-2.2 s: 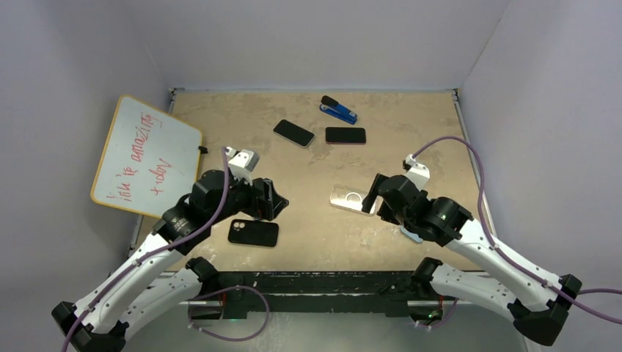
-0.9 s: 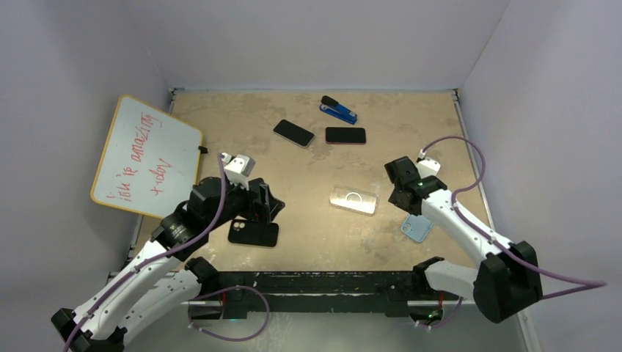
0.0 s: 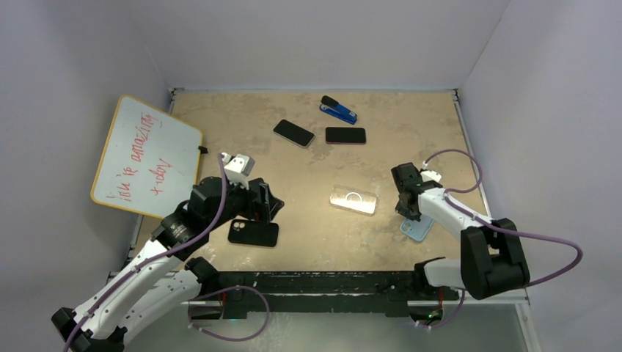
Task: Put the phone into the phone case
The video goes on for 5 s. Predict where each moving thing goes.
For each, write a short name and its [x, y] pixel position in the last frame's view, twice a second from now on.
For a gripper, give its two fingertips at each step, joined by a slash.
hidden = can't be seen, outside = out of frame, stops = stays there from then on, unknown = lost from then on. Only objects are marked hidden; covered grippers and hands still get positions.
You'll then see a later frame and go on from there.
light blue phone case: [419, 224] [384, 220] [345, 240] [334, 244] stops
black phone: [259, 199] [259, 199] [259, 199] [259, 199] [259, 199] [259, 199] [259, 199] [265, 199] [277, 198] [284, 202] [287, 205]
robot's left gripper: [258, 193]/[283, 202] [251, 193]/[278, 200] [236, 197]/[265, 198] [233, 201]/[263, 198] [231, 193]/[260, 189] [242, 194]/[270, 191] [246, 195]/[271, 192] [255, 195]/[276, 192] [269, 194]/[289, 190] [276, 198]/[295, 194] [280, 203]/[297, 197]
robot's right gripper: [408, 214]/[408, 214] [374, 212]/[374, 212] [328, 244]/[328, 244] [309, 239]/[323, 236] [308, 231]/[335, 227] [313, 232]/[339, 227] [316, 233]/[342, 228] [311, 234]/[337, 229] [301, 231]/[323, 230] [294, 226]/[308, 227] [296, 216]/[304, 217]

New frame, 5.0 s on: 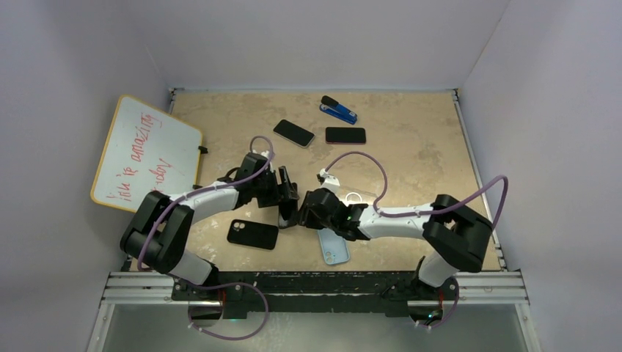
black phone: [288, 205] [292, 206] [311, 209] [342, 234] [337, 238] [332, 236] [331, 237] [331, 237] [337, 240] stops
robot's left gripper: [280, 203]/[297, 197] [281, 205]/[299, 198] [281, 200]/[301, 197] [296, 220]/[311, 219] [306, 229]/[319, 228] [310, 229]/[321, 228] [317, 227]/[325, 227] [317, 227]/[325, 228] [318, 230]/[326, 232] [318, 230]/[326, 232] [323, 231]/[330, 232]
robot's right gripper: [295, 216]/[302, 217] [294, 218]/[295, 218] [317, 221]/[317, 221] [350, 245]/[350, 245] [342, 249]/[343, 249] [337, 251]/[338, 251] [335, 252]/[336, 252] [336, 253]/[336, 253] [344, 255]/[352, 256] [350, 242]/[360, 242] [347, 233]/[353, 232]

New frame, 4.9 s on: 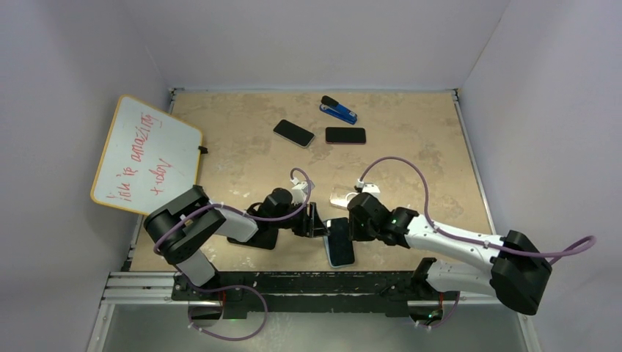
light blue phone case: [338, 243] [338, 243] [338, 243] [338, 243] [337, 243] [333, 243] [327, 243] [325, 243] [326, 240] [327, 228] [326, 220]
black phone: [340, 242] [339, 242] [338, 243] [338, 243] [337, 243] [333, 243] [327, 242] [325, 242] [326, 239] [327, 228] [326, 220]
robot's left gripper: [323, 231]/[330, 232] [323, 231]/[330, 232] [324, 230]/[330, 232] [318, 231]/[326, 232] [319, 232]/[327, 233] [320, 237]/[325, 237] [314, 243]/[318, 243] [313, 244]/[317, 244] [313, 242]/[317, 242] [309, 225]/[322, 228] [314, 221]/[326, 224]
robot's right gripper: [348, 233]/[354, 233] [345, 232]/[350, 232] [345, 233]/[347, 233] [340, 231]/[352, 230] [337, 242]/[355, 243] [328, 239]/[344, 243] [322, 232]/[334, 236] [327, 239]/[329, 240] [329, 238]/[329, 239] [334, 222]/[334, 222] [332, 218]/[332, 218]

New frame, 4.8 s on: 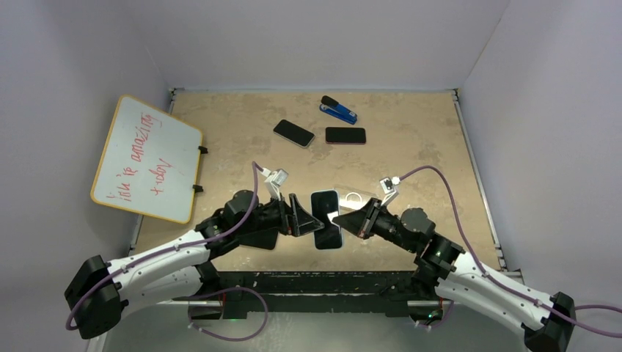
light blue phone case: [327, 220] [324, 220] [323, 221] [323, 218] [322, 223] [321, 236] [321, 244] [320, 241] [317, 223] [318, 220] [310, 214]
black phone: [327, 220] [324, 220] [323, 221] [323, 218] [322, 223] [321, 236] [321, 244] [320, 241] [317, 223] [318, 220] [310, 213]
robot's left gripper: [311, 221]/[323, 224] [323, 219]/[326, 220] [324, 219]/[325, 219] [324, 217]/[325, 217] [323, 219]/[324, 220] [324, 239]/[324, 241] [322, 243]/[323, 244] [321, 240]/[322, 241] [318, 222]/[319, 223] [318, 216]/[320, 217] [303, 214]/[305, 213]
robot's right gripper: [334, 219]/[334, 219] [330, 218]/[331, 218] [328, 230]/[332, 227] [327, 239]/[327, 238] [327, 238]/[330, 236] [329, 226]/[336, 221] [328, 222]/[331, 221] [330, 221]/[332, 220] [325, 237]/[332, 233] [328, 238]/[328, 238] [330, 233]/[343, 232]

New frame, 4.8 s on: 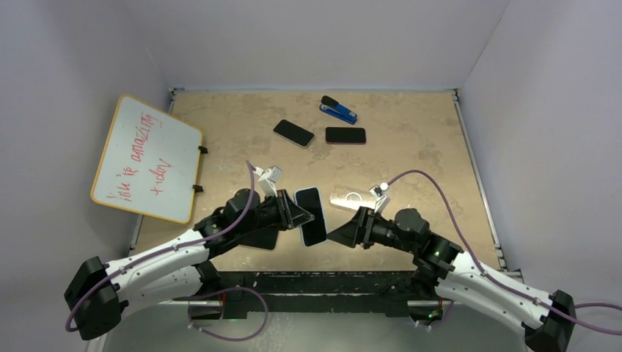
light blue phone case: [311, 217] [306, 207] [302, 198] stops
black phone: [311, 217] [306, 206] [302, 197] stops
robot's left gripper: [311, 215]/[313, 215] [300, 196]/[303, 195] [296, 200]/[305, 198] [281, 197]/[294, 195] [263, 203]/[287, 200] [262, 206]/[285, 208] [251, 189]/[276, 194] [242, 185]/[268, 189] [240, 193]/[267, 192] [236, 215]/[261, 205] [249, 218]/[271, 210]
robot's right gripper: [328, 235]/[337, 234] [336, 235]/[350, 233] [341, 235]/[356, 234] [342, 236]/[359, 236] [341, 230]/[362, 233] [338, 198]/[367, 199] [310, 157]/[335, 154] [283, 138]/[305, 130] [287, 135]/[307, 124] [290, 141]/[308, 129] [296, 142]/[309, 133]

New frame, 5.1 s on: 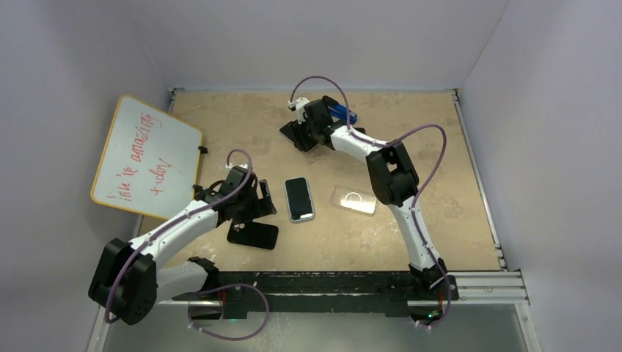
black phone case: [253, 234] [253, 234] [253, 234] [258, 231] [272, 231] [279, 232] [280, 232] [282, 231] [291, 226] [299, 227] [299, 240]
robot's left gripper: [252, 218]/[274, 211] [251, 222]/[274, 215] [255, 225]/[277, 221] [282, 232]/[292, 232] [318, 255]/[327, 259] [301, 229]/[318, 232] [260, 234]/[275, 231] [264, 236]/[273, 235] [277, 227]/[282, 227] [284, 223]/[287, 223] [286, 237]/[288, 237]
robot's right gripper: [297, 144]/[310, 135] [310, 168]/[318, 164] [309, 165]/[323, 160] [319, 167]/[336, 164] [337, 182]/[354, 180] [342, 186]/[357, 185] [342, 190]/[357, 189] [342, 190]/[357, 189] [343, 193]/[357, 192] [344, 199]/[359, 199] [344, 203]/[359, 205]

